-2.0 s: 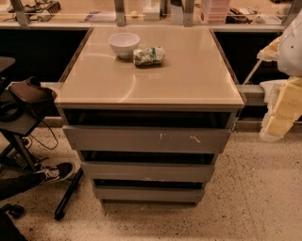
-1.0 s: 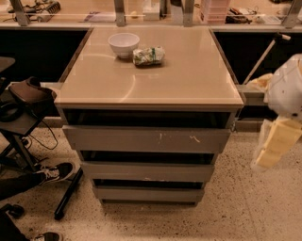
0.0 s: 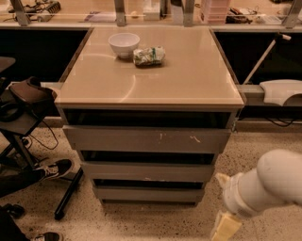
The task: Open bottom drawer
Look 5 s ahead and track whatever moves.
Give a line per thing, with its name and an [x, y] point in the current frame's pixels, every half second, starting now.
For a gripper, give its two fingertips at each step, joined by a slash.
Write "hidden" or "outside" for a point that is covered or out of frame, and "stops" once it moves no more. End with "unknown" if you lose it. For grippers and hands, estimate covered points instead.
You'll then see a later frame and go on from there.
robot gripper: [216, 175]/[213, 239] [209, 202]/[208, 239] [207, 211]/[207, 239] [191, 208]/[190, 239] [174, 204]/[174, 239] [173, 202]/[171, 239] [174, 193]/[166, 239] [177, 189]/[166, 236] [175, 188]/[161, 232] [171, 187]/[156, 227] [171, 187]/[154, 224]

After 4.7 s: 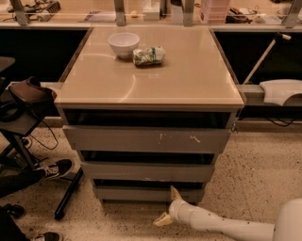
robot gripper: [171, 186]/[154, 224] [171, 187]/[154, 224] [175, 184]/[155, 213] [178, 179]/[157, 202] [178, 179]/[157, 203] [177, 180]/[157, 202] [173, 181]/[158, 200] [168, 184]/[158, 200] [166, 188]/[158, 202] [166, 191]/[159, 205] [167, 194]/[159, 207]

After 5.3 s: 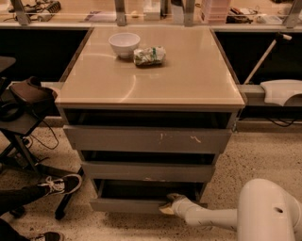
gray drawer: [149, 197] [148, 199] [148, 201] [147, 202] [147, 203] [147, 204] [148, 206] [147, 207] [146, 209] stops
robot gripper: [168, 196]/[159, 209] [169, 200]/[161, 213] [170, 204]/[162, 217] [170, 206]/[162, 219] [171, 209]/[162, 221] [172, 211]/[163, 222] [172, 215]/[164, 227] [172, 218]/[164, 229] [173, 220]/[164, 232] [174, 222]/[165, 235] [175, 225]/[166, 236]

